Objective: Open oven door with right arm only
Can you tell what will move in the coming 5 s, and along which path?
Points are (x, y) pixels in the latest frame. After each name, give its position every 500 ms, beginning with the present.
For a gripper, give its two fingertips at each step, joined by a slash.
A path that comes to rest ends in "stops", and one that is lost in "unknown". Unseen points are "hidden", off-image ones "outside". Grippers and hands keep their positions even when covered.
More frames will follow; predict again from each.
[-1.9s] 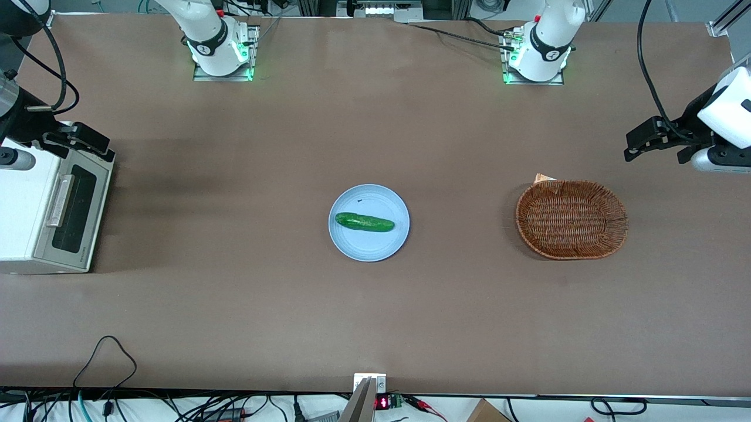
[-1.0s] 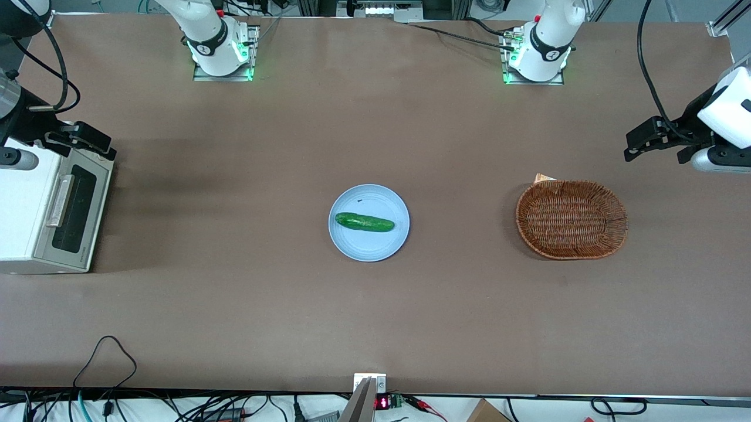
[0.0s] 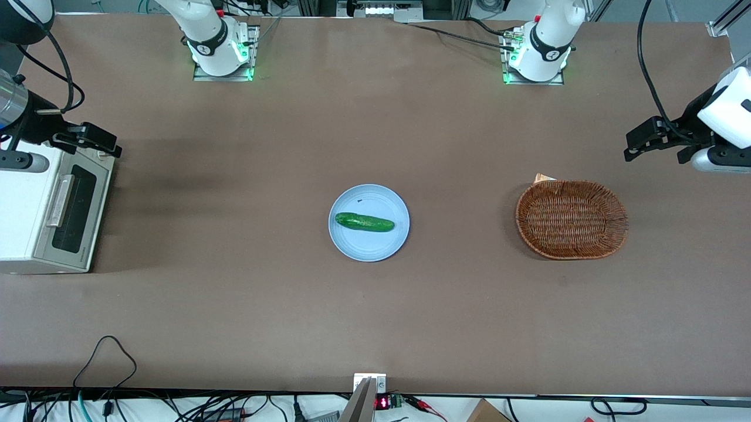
gripper: (77, 151)/(118, 153) (81, 149)/(119, 152) (102, 149)/(110, 149) (91, 139)/(91, 139) (80, 144)/(81, 145) (47, 160)/(48, 161) (63, 188)/(64, 189) (55, 197)/(57, 197) (56, 199)/(57, 200) (59, 200)/(60, 200) (76, 201)/(77, 201)

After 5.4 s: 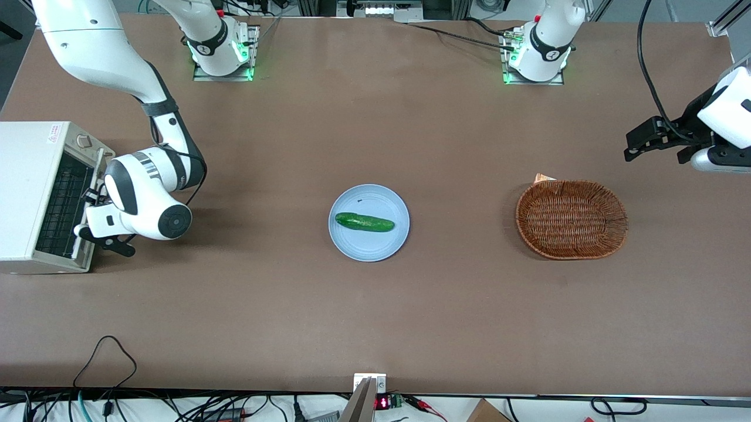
oven door with window: (93, 211) (105, 213) (118, 217) (123, 218) stops
gripper: (96, 203)/(97, 204) (124, 209)/(125, 210) (145, 215)/(146, 216) (153, 218)/(154, 219) (157, 215)/(158, 216) (168, 215)/(169, 215) (163, 205)/(177, 212) (119, 182)/(157, 195) (53, 148)/(94, 154) (98, 165)/(140, 164) (102, 158)/(144, 158)

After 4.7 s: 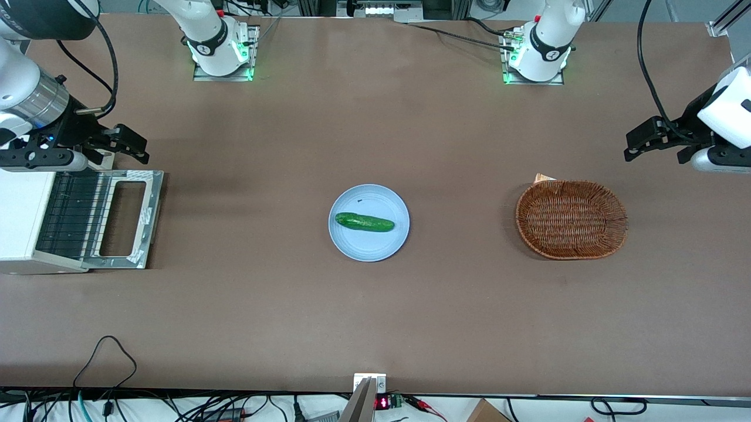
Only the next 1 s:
gripper: (102, 161)/(144, 160) (95, 151)/(135, 152) (92, 149)/(132, 150)

